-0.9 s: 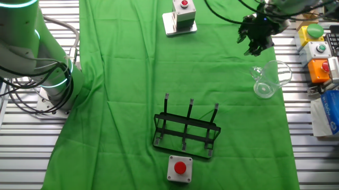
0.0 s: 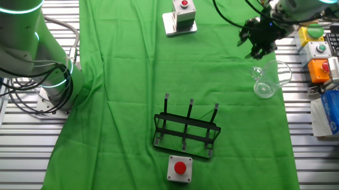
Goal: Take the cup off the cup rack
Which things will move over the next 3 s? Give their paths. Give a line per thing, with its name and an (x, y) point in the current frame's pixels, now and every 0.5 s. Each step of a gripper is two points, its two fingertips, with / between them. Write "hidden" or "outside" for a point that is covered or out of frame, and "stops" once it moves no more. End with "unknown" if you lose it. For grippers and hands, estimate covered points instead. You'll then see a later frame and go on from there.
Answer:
gripper: (241, 49)/(247, 59) (241, 73)/(249, 82) (249, 89)/(258, 99) (249, 89)/(257, 99) (249, 89)/(257, 100) (257, 100)/(265, 111) (263, 117)/(272, 126)

